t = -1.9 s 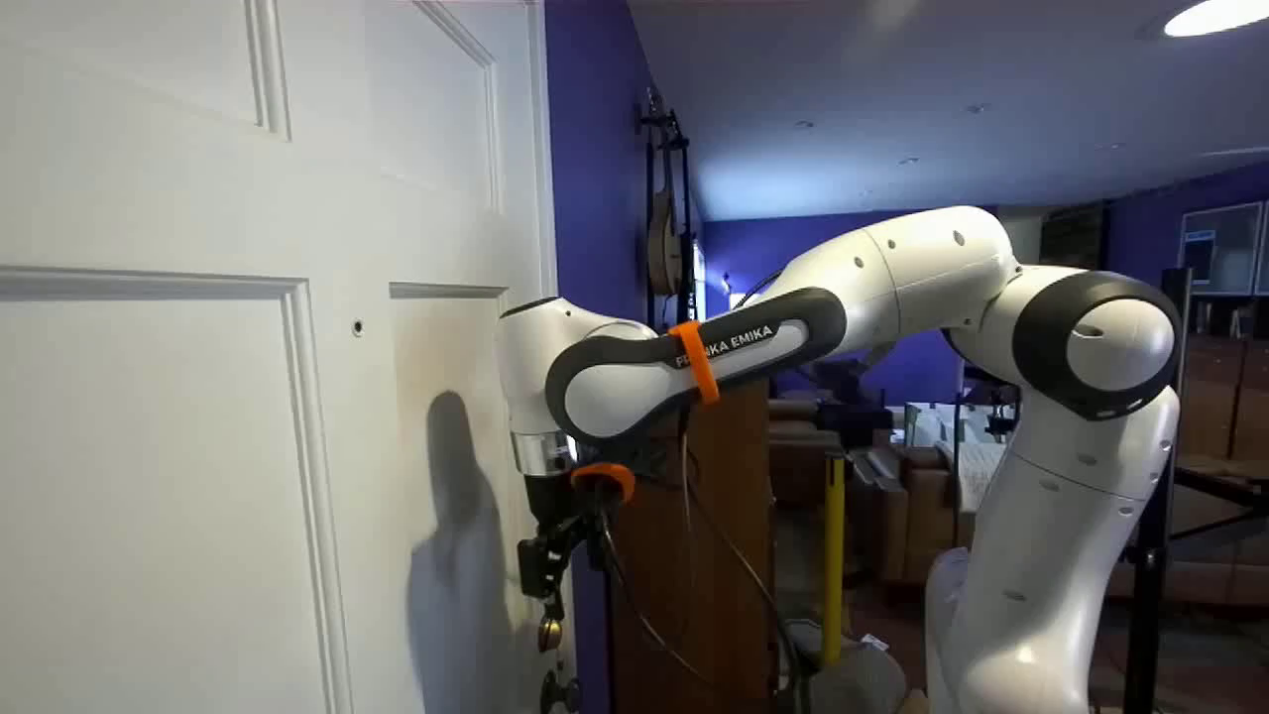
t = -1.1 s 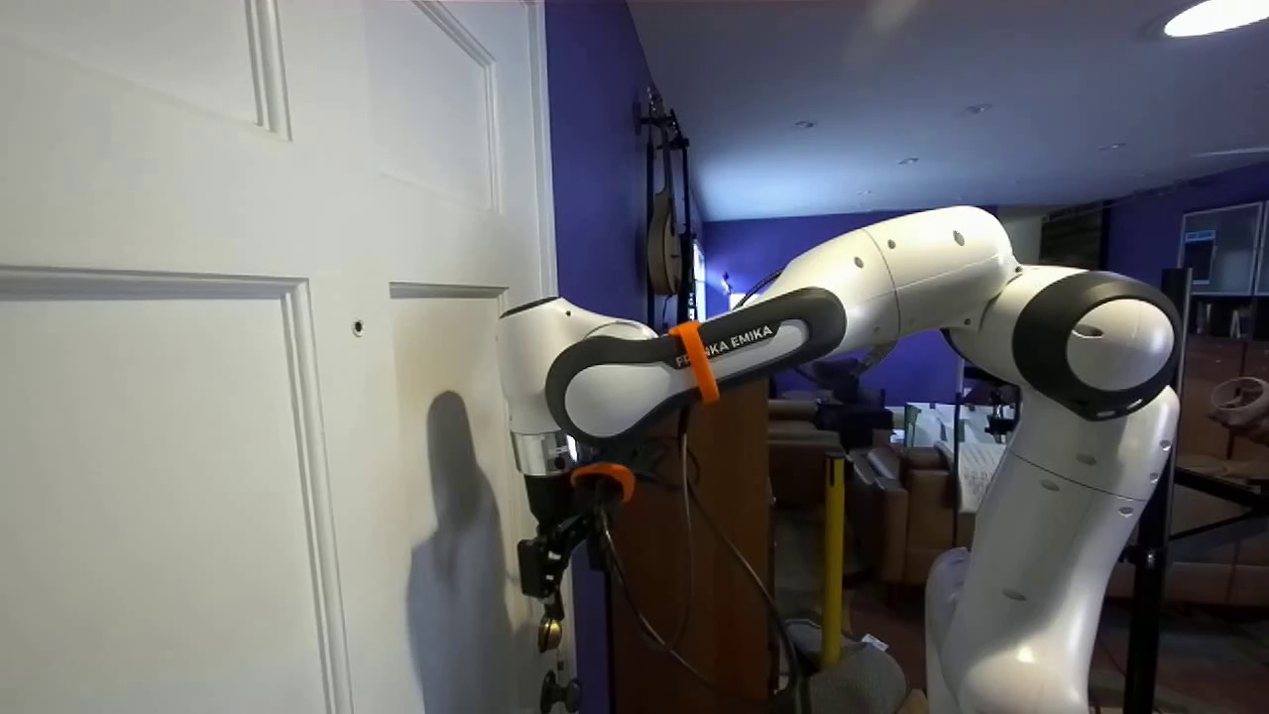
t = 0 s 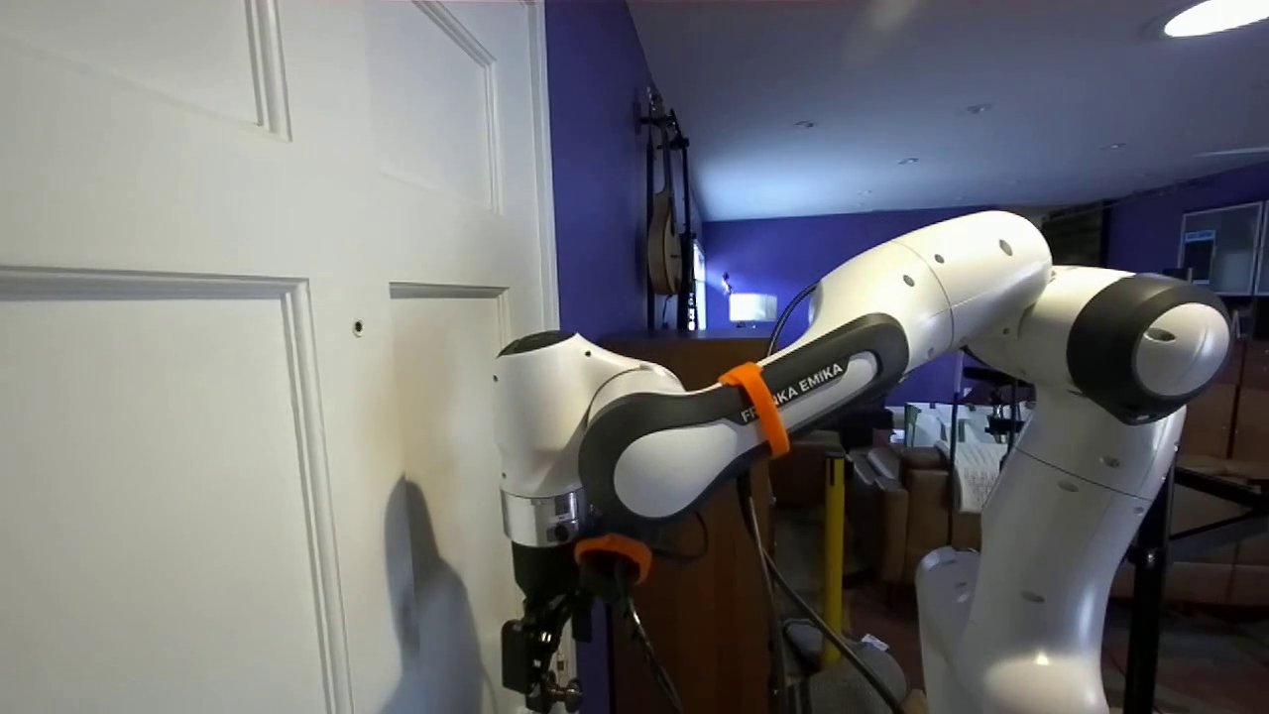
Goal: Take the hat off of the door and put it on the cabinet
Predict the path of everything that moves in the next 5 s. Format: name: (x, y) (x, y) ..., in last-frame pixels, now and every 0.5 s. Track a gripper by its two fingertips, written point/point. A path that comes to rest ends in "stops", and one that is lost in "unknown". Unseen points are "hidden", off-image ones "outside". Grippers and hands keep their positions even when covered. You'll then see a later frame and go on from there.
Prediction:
gripper: (580, 638)/(537, 701) (581, 644)/(538, 707) (580, 703)/outside outside outside outside outside outside outside outside outside

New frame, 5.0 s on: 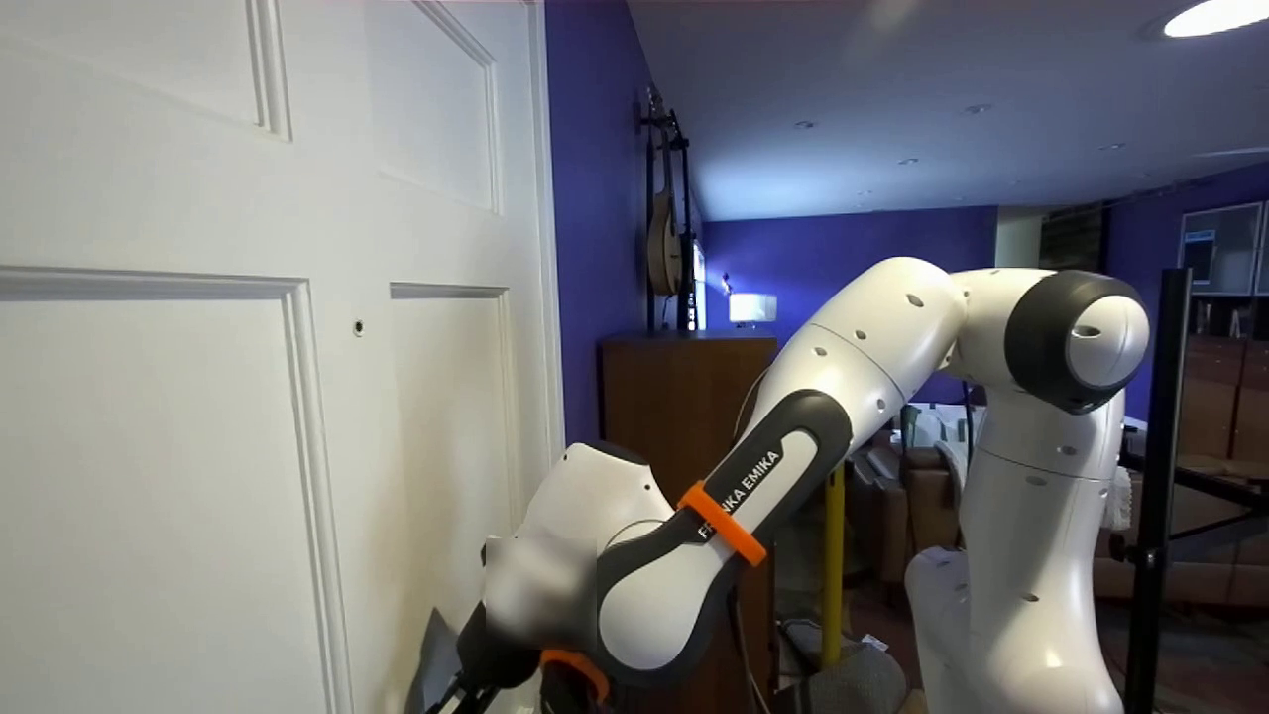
black cap: hidden hidden (455, 708) (469, 702) (476, 680) (517, 594) (538, 543) (554, 500) (569, 467) (585, 448) (603, 429)
gripper: outside outside (445, 680)/(441, 683) (450, 675)/(446, 677) (469, 602)/(465, 603) (510, 490)/(507, 490) (512, 487)/(508, 487) (537, 431)/(534, 431) (587, 376)/(584, 376) (595, 367)/(593, 367) (623, 343)/(620, 342)

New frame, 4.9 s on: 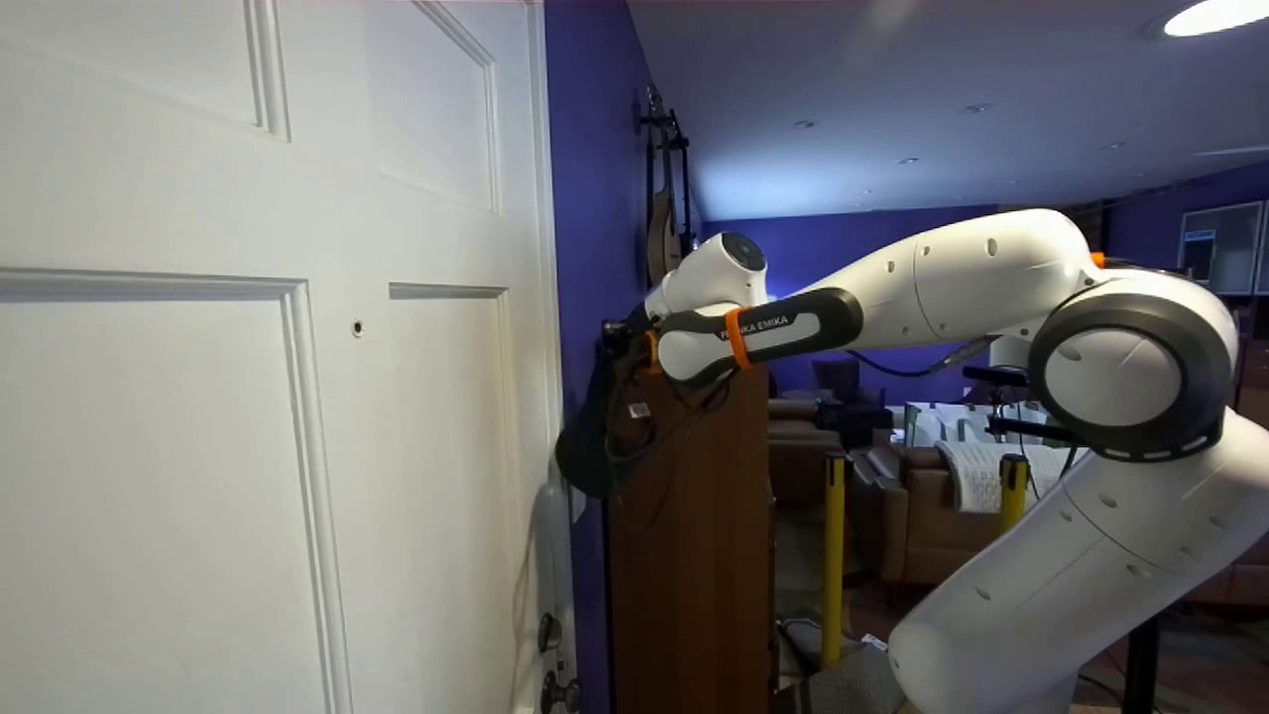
black cap: (597, 434) (622, 415) (647, 397) (670, 378) (672, 358) (664, 329) (684, 311) (701, 311) (702, 316) stops
gripper: (610, 358)/(607, 357) (649, 311)/(647, 310) (651, 305)/(648, 304) (651, 306)/(648, 305) (653, 288)/(650, 286) (641, 255)/(639, 253) (692, 237)/(690, 236) (689, 238)/(687, 236) (709, 252)/(707, 251) (704, 275)/(702, 273) (702, 277)/(700, 275)

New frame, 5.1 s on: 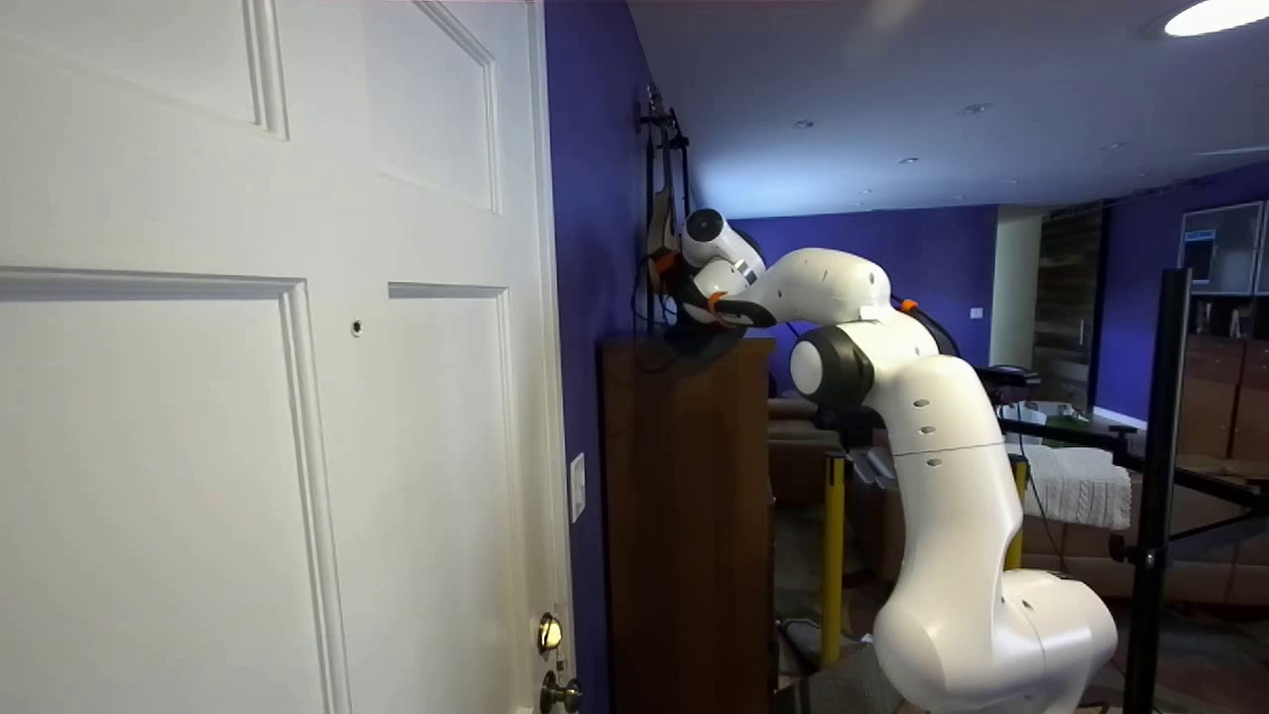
gripper: (702, 277)/(701, 275) (702, 278)/(701, 276) (702, 287)/(702, 285) (699, 292)/(698, 290) (695, 291)/(695, 289) (687, 297)/(686, 295) (687, 302)/(686, 294) (690, 312)/(687, 287) (692, 311)/(694, 280) (694, 305)/(695, 274) (703, 296)/(696, 266)

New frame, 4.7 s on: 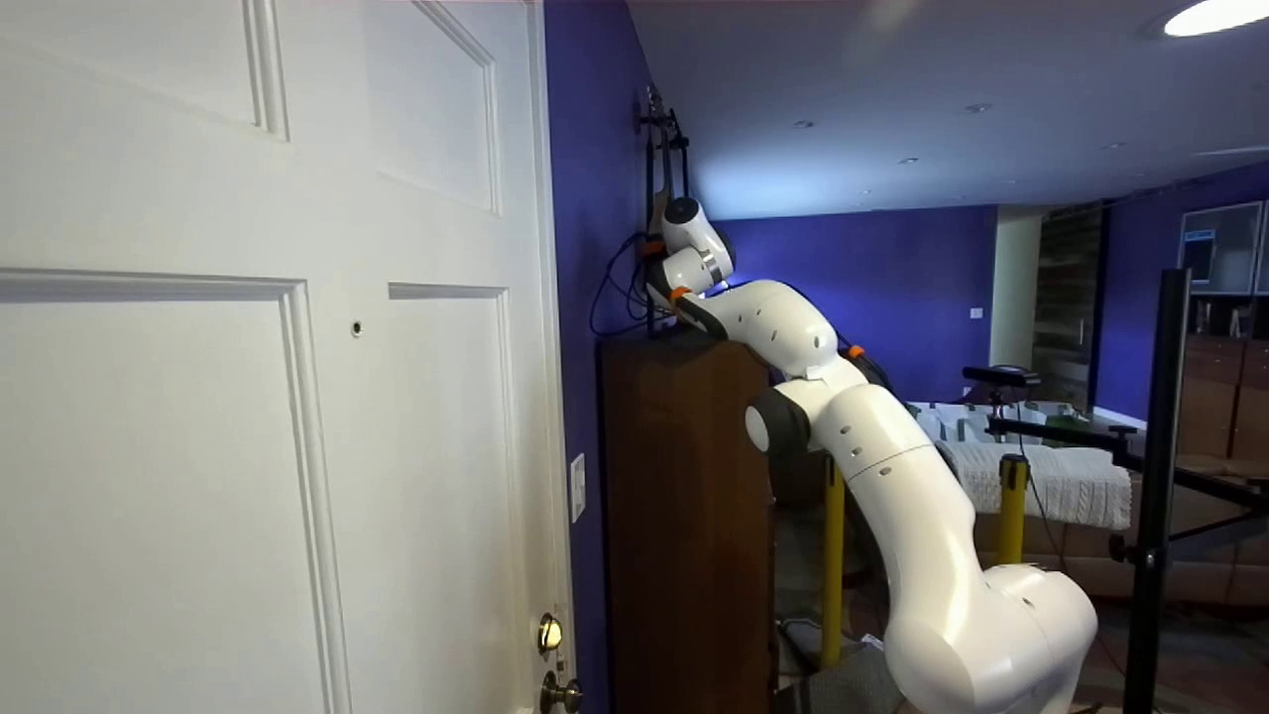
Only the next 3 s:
gripper: (695, 301)/(696, 270) (707, 295)/(696, 268) (713, 296)/(691, 275) (709, 291)/(678, 278) stops

